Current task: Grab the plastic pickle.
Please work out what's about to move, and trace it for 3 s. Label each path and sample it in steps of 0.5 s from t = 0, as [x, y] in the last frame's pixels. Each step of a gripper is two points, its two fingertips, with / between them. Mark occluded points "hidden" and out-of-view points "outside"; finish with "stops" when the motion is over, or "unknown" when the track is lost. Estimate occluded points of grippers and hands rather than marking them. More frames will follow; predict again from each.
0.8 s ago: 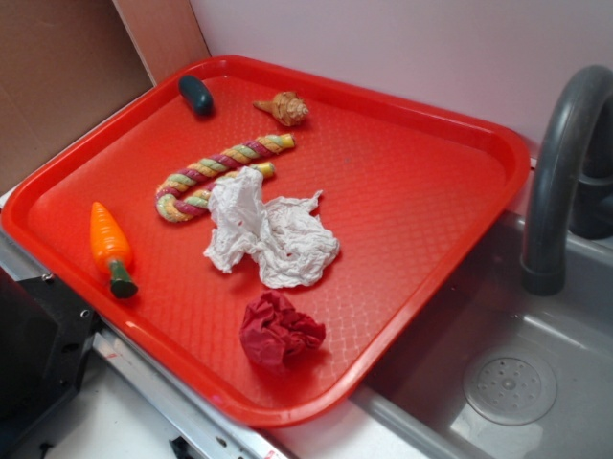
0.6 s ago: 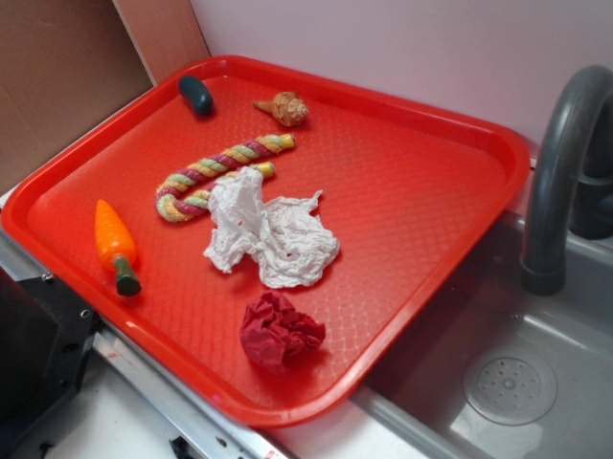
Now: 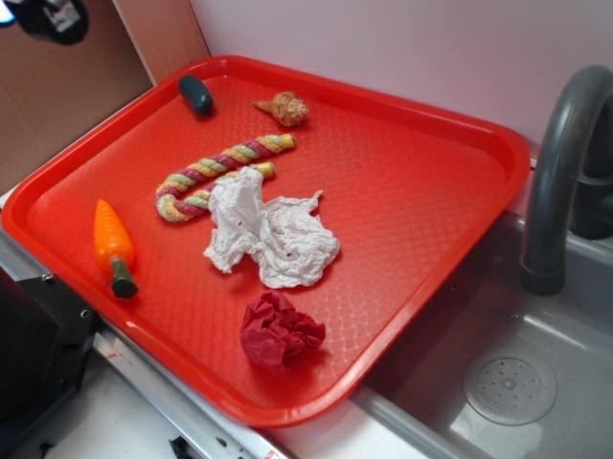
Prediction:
dark green plastic pickle: [195, 96] [196, 95] [197, 95] [198, 94] [199, 94] [187, 88] [175, 83]
robot's right gripper: [17, 13]/[72, 25] [114, 35]/[184, 37] [148, 64]/[213, 57] [164, 90]/[224, 81] [186, 97]/[241, 88] [201, 103]/[234, 98] [181, 101]/[214, 104]

